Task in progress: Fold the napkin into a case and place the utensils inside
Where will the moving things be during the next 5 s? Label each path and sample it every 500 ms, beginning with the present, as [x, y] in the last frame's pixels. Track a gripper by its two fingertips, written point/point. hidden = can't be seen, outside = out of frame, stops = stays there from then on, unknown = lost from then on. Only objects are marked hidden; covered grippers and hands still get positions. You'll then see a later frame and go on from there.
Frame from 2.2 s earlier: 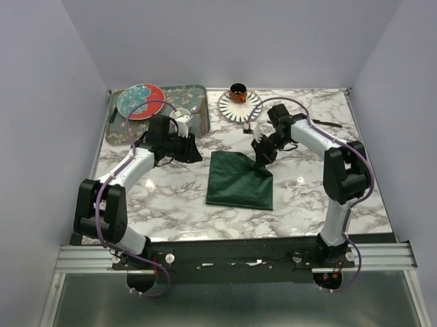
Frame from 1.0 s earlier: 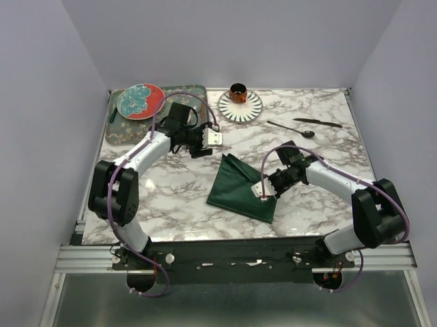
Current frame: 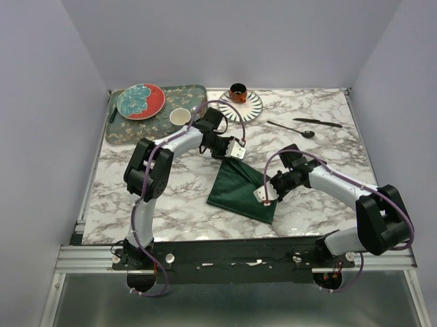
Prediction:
dark green napkin: [242, 189] [242, 190] [243, 192] [243, 198] [243, 202] [243, 200] [242, 195] [242, 193] [243, 192] [245, 193] [247, 193]
robot's left gripper: [234, 153]/[231, 160] [235, 153]/[233, 159] [230, 163]/[230, 163] [224, 172]/[224, 172] [222, 183]/[222, 183] [221, 186]/[221, 186] [214, 183]/[214, 183] [218, 185]/[218, 185] [220, 189]/[220, 189] [222, 190]/[222, 190] [223, 190]/[223, 190]
robot's right gripper: [268, 189]/[268, 189] [268, 190]/[268, 190] [268, 188]/[268, 188] [271, 193]/[271, 193] [273, 200]/[273, 200] [272, 200]/[272, 200] [268, 188]/[268, 188] [271, 186]/[270, 185] [276, 186]/[272, 177] [278, 167]/[279, 161] [269, 175]/[272, 174]

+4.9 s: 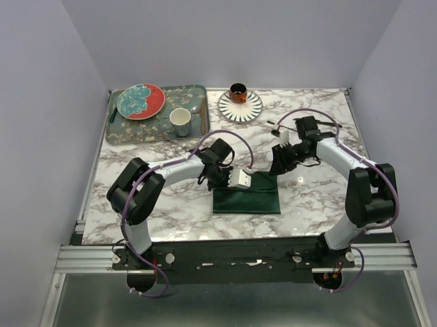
robot's left gripper: [223, 190]/[223, 190] [223, 190]/[223, 190] [223, 191]/[223, 191] [224, 194]/[224, 194] [225, 181]/[226, 186] [227, 187]/[228, 190] [229, 194]/[229, 194] [228, 187]/[228, 187] [232, 171]/[235, 174] [255, 165]/[255, 165] [265, 165]/[265, 165]
robot's right gripper: [270, 174]/[273, 172] [268, 176]/[271, 175] [271, 178]/[271, 178] [275, 185]/[275, 185] [276, 185]/[276, 185] [275, 182]/[275, 182] [275, 193]/[275, 193] [272, 179]/[272, 179] stops

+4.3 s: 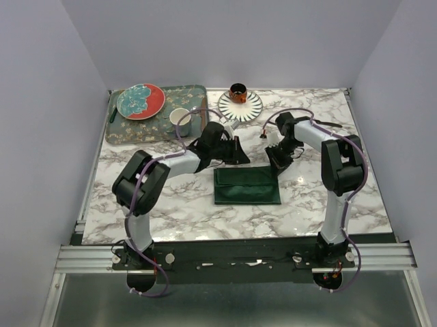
robot's left gripper: [250, 160]/[250, 160] [264, 165]/[264, 165] [263, 169]/[263, 169] [263, 169]/[263, 169] [262, 168]/[262, 168] [253, 171]/[256, 169] [234, 172]/[237, 170] [221, 167]/[223, 166] [257, 165]/[257, 165] [260, 175]/[260, 175] [260, 175]/[260, 175]
robot's right gripper: [273, 178]/[273, 178] [273, 178]/[273, 178] [273, 177]/[273, 176] [264, 163]/[266, 163] [266, 176]/[267, 176] [266, 176]/[267, 176] [266, 176]/[267, 176] [265, 178]/[266, 179] [265, 181]/[266, 181] [264, 180]/[266, 180] [259, 174]/[261, 175]

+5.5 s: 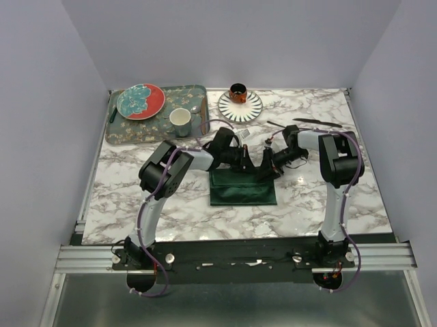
dark green napkin: [242, 187] [229, 186] [223, 185] [220, 182] [219, 182] [220, 184] [221, 186] stops
robot's left gripper: [256, 171]/[256, 171] [236, 169]/[236, 169] [231, 167]/[231, 167] [235, 168]/[235, 168] [235, 169]/[235, 169] [235, 169]/[235, 169] [217, 167]/[221, 172] [217, 180]/[219, 183] [218, 180]/[218, 182] [218, 180]/[218, 182] [221, 182]/[222, 192]
robot's right gripper: [256, 178]/[258, 181] [248, 164]/[250, 168] [244, 187]/[246, 189] [234, 195]/[237, 197] [231, 168]/[234, 170] [236, 180]/[238, 183] [237, 181]/[238, 183] [238, 184]/[240, 186] [241, 173]/[243, 175] [242, 175]/[245, 176] [244, 177]/[246, 178]

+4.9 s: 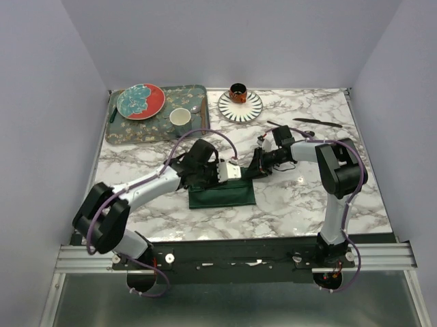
dark green napkin: [221, 188] [221, 188] [221, 184] [221, 183] [221, 184] [221, 185] [220, 182] [220, 179] [221, 184] [222, 182] [222, 180]
robot's left gripper: [217, 176]/[218, 186] [222, 201]/[221, 209] [221, 199]/[221, 199] [224, 187]/[224, 187] [224, 197]/[223, 204] [225, 199]/[225, 199] [228, 186]/[228, 186] [226, 178]/[226, 178] [227, 189]/[227, 189] [227, 182]/[227, 182] [226, 180]/[226, 180]

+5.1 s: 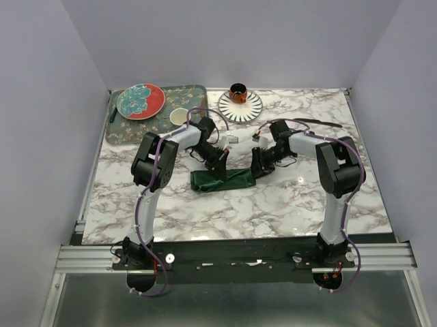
robot's left gripper: [226, 180]/[226, 180] [226, 181]/[226, 181] [226, 181]/[226, 181] [221, 169]/[225, 171] [206, 158]/[213, 174] [207, 173]/[209, 187] [204, 172]/[205, 175] [195, 155]/[205, 164] [217, 174]/[217, 174] stops
robot's right gripper: [248, 179]/[251, 179] [250, 166]/[255, 165] [246, 175]/[250, 175] [249, 177]/[249, 177] [249, 177]/[249, 177] [249, 177]/[249, 177] [249, 177]/[249, 177] [249, 177]/[249, 177] [249, 177]/[249, 177] [250, 177]/[250, 177] [246, 164]/[250, 163]

